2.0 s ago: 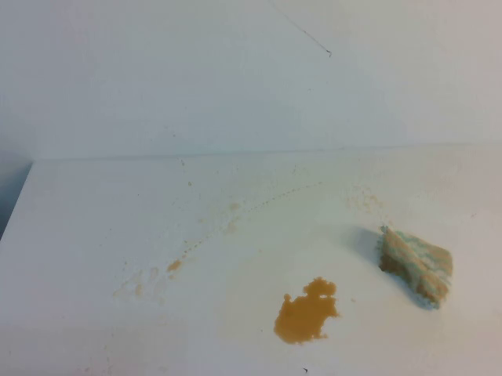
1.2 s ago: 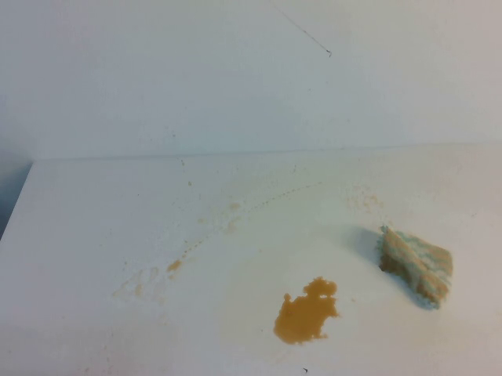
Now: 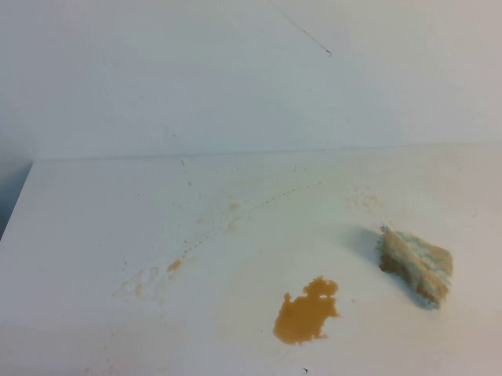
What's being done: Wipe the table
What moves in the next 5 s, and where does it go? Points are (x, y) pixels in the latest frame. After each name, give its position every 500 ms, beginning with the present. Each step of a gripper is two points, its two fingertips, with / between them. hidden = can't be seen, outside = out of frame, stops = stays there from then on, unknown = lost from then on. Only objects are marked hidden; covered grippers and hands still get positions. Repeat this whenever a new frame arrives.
stained green cloth: (417, 264) (417, 264) (417, 264) (417, 264) (417, 264) (417, 264) (417, 268) (391, 274) (336, 301) (297, 331) (294, 344)
black robot gripper: outside outside outside (453, 226)/(467, 219) (422, 235)/(432, 230) (389, 252)/(395, 248) (391, 260)/(396, 258) (368, 264)/(373, 262) (311, 293)/(317, 291) (267, 334)/(272, 332) (263, 348)/(268, 346)

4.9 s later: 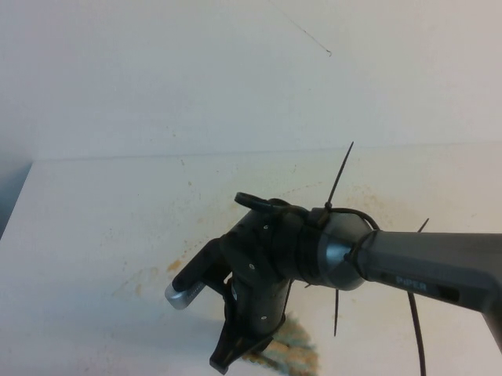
stained green cloth: (284, 348) (333, 330) (358, 289) (393, 258) (455, 267) stops
black robot gripper: (253, 354)/(258, 352) (304, 323)/(310, 321) (332, 281)/(337, 279) (371, 249)/(376, 247) (435, 256)/(445, 253) (428, 264)/(464, 255) outside outside outside outside outside

